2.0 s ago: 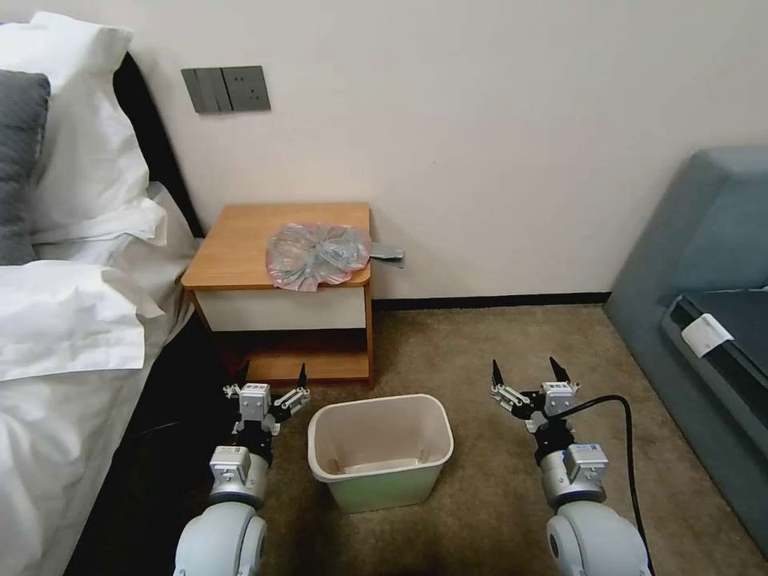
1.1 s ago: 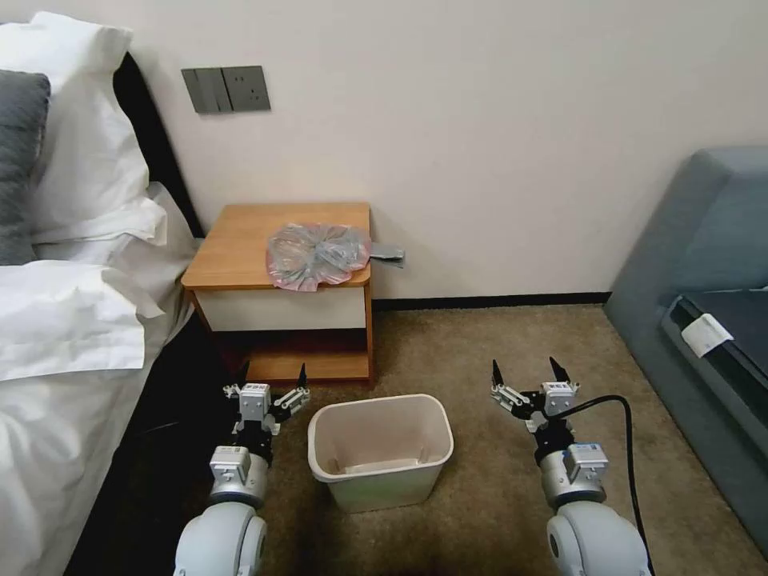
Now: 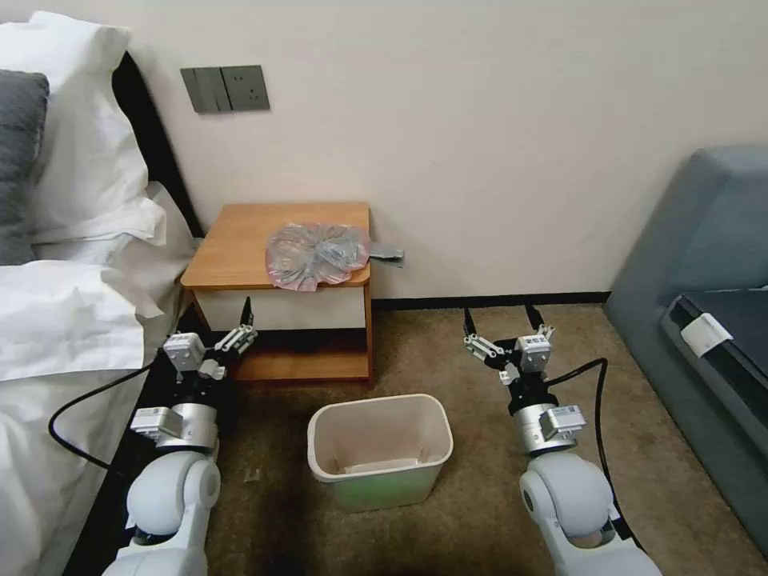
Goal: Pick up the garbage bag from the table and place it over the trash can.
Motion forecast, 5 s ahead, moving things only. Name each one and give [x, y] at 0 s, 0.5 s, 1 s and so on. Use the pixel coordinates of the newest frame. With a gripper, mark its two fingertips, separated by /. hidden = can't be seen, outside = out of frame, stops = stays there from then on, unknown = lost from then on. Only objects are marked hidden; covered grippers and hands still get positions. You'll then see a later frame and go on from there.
gray garbage bag with pink rim: [323, 256] [323, 256] [323, 256] [323, 256] [323, 256] [323, 256] [318, 260] [301, 293] [295, 374] [312, 438] [313, 451]
robot's left gripper: [194, 306]/[249, 300] [205, 319]/[259, 315] [204, 324]/[258, 319] [197, 327]/[251, 320] [195, 328]/[249, 321] [194, 328]/[249, 320] [192, 326]/[247, 319] [185, 319]/[242, 311] [174, 310]/[231, 300] [181, 313]/[237, 303] [184, 313]/[240, 304]
robot's right gripper: [526, 301]/[468, 308] [491, 260]/[440, 286] [444, 235]/[412, 274] [406, 234]/[389, 275] [395, 236]/[385, 264] [385, 247]/[383, 254] [381, 252]/[381, 252] [373, 271]/[373, 271] [368, 345]/[368, 345] [377, 400]/[377, 400] [383, 413]/[383, 413]

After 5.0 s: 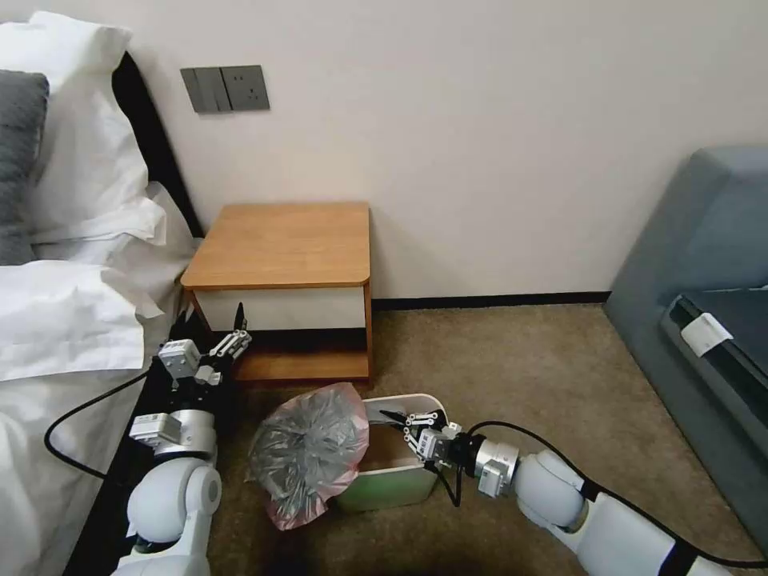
gray garbage bag with pink rim: [313, 451] [318, 449] [324, 447] [329, 445] [333, 445] [338, 445] [342, 444] [344, 444] [343, 437] [340, 439] [330, 423]
robot's left gripper: [184, 313]/[240, 304] [187, 312]/[242, 303] [194, 314]/[249, 306] [242, 356]/[292, 350] [282, 395]/[329, 389] [284, 419]/[331, 414] [287, 425]/[332, 422] [286, 432]/[334, 429] [298, 433]/[334, 430] [315, 436]/[325, 435] [312, 431]/[316, 431]
robot's right gripper: [383, 413]/[383, 413] [401, 405]/[395, 431] [444, 375]/[430, 429] [459, 350]/[435, 403] [455, 348]/[426, 399] [453, 352]/[423, 403] [454, 351]/[424, 402] [454, 351]/[424, 402] [454, 350]/[424, 401] [455, 346]/[425, 397] [454, 343]/[423, 395]

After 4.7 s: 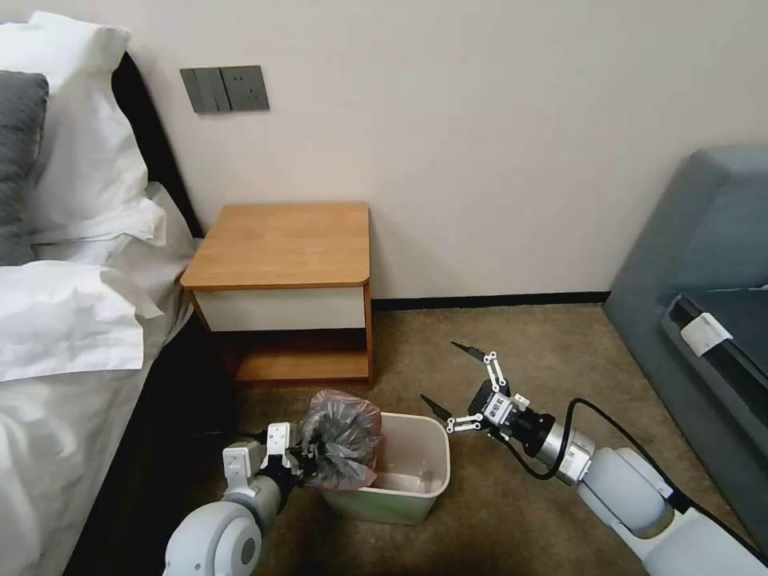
gray garbage bag with pink rim: [338, 439] [325, 412] [311, 385] [311, 381] [311, 376] [311, 372] [311, 372] [318, 367] [330, 364] [326, 360] [317, 352]
pale green trash can: [378, 466] [367, 428] [355, 390] [355, 387] [355, 384] [355, 380] [355, 379] [353, 379] [357, 382] [351, 378] [343, 371]
robot's left gripper: [316, 435]/[320, 434] [307, 416]/[311, 416] [285, 371]/[289, 371] [285, 361]/[289, 361] [284, 358]/[288, 358] [284, 358]/[288, 357] [285, 357]/[290, 357] [281, 359]/[286, 358] [284, 358]/[288, 357] [280, 354]/[284, 354] [260, 349]/[264, 348]
robot's right gripper: [455, 345]/[425, 396] [456, 335]/[422, 385] [448, 314]/[401, 348] [395, 320]/[357, 367] [360, 311]/[334, 347] [350, 323]/[336, 341] [342, 334]/[342, 334] [359, 316]/[358, 316] [389, 305]/[389, 306] [406, 300]/[398, 311] [428, 291]/[396, 321]

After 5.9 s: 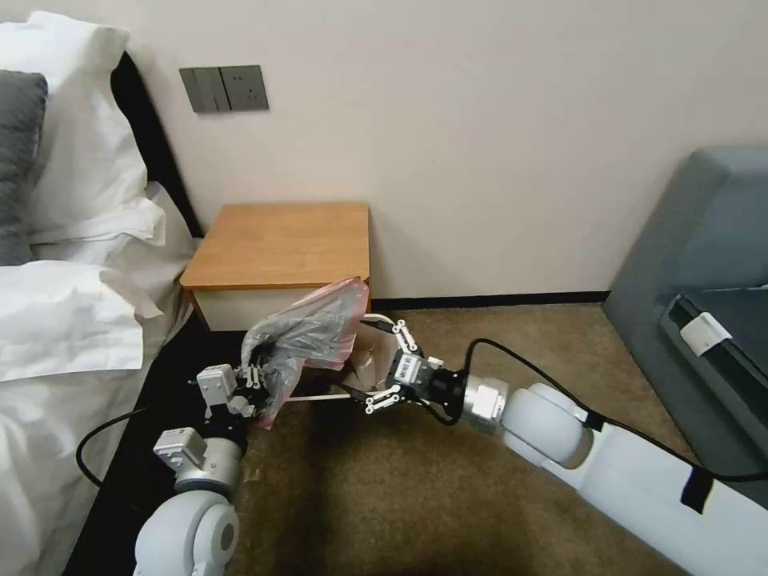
gray garbage bag with pink rim: [301, 337] [306, 338] [306, 337] [306, 341] [307, 350] [312, 366] stops
robot's right gripper: [365, 323]/[341, 383] [341, 330]/[326, 374] [334, 344]/[330, 356] [331, 348]/[331, 348] [326, 367]/[326, 367] [347, 410]/[347, 410] [374, 411]/[374, 412] [392, 406]/[393, 427] [402, 335]/[379, 383] [388, 328]/[344, 351] [390, 334]/[345, 354]

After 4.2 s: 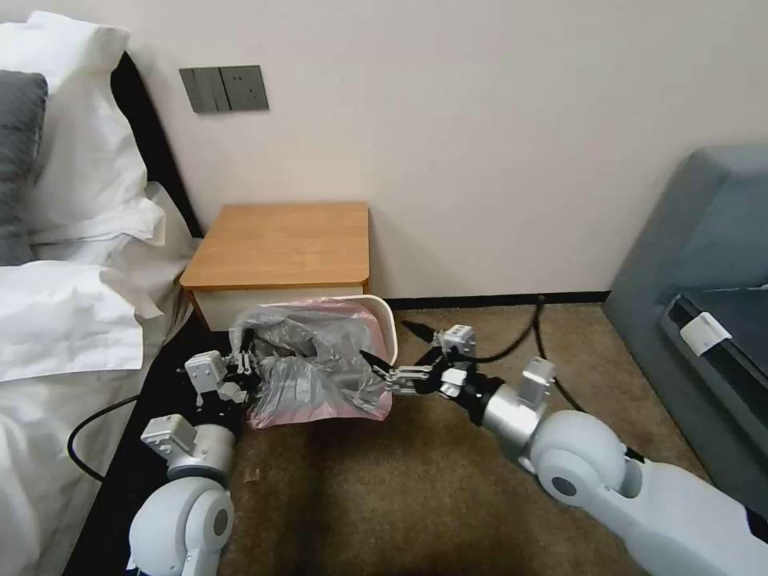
robot's right gripper: [407, 322]/[368, 353] [394, 332]/[349, 354] [384, 338]/[341, 359] [387, 335]/[346, 354] [383, 328]/[339, 345] [375, 338]/[334, 353] [381, 340]/[337, 355] [366, 337]/[339, 345] [355, 335]/[355, 335] [370, 316]/[370, 316] [394, 304]/[394, 305]

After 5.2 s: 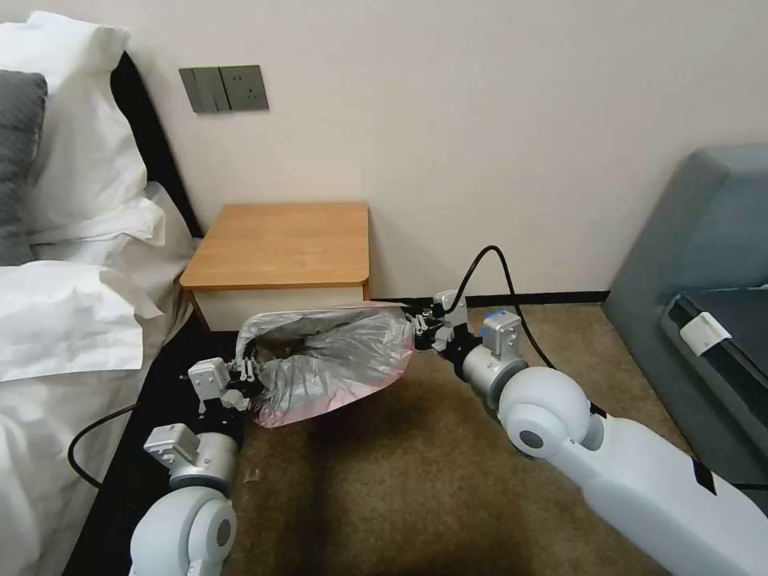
gray garbage bag with pink rim: [324, 358] [329, 346] [326, 335] [322, 313] [322, 311] [320, 317] stops
pale green trash can: [325, 348] [331, 344] [324, 337] [319, 316] [318, 314] [317, 321] stops
robot's left gripper: [247, 335]/[251, 334] [256, 331]/[260, 330] [249, 320]/[252, 318] [243, 311]/[246, 309] [243, 310]/[247, 308] [244, 318]/[248, 316] stops
robot's right gripper: [405, 305]/[405, 305] [415, 299]/[415, 299] [418, 314]/[418, 314] [412, 328]/[412, 328] [416, 330]/[409, 336] [437, 334]/[402, 344] [453, 327]/[411, 337] [426, 292]/[395, 323] [403, 298]/[396, 307] [396, 304]/[396, 304] [396, 319]/[396, 320]

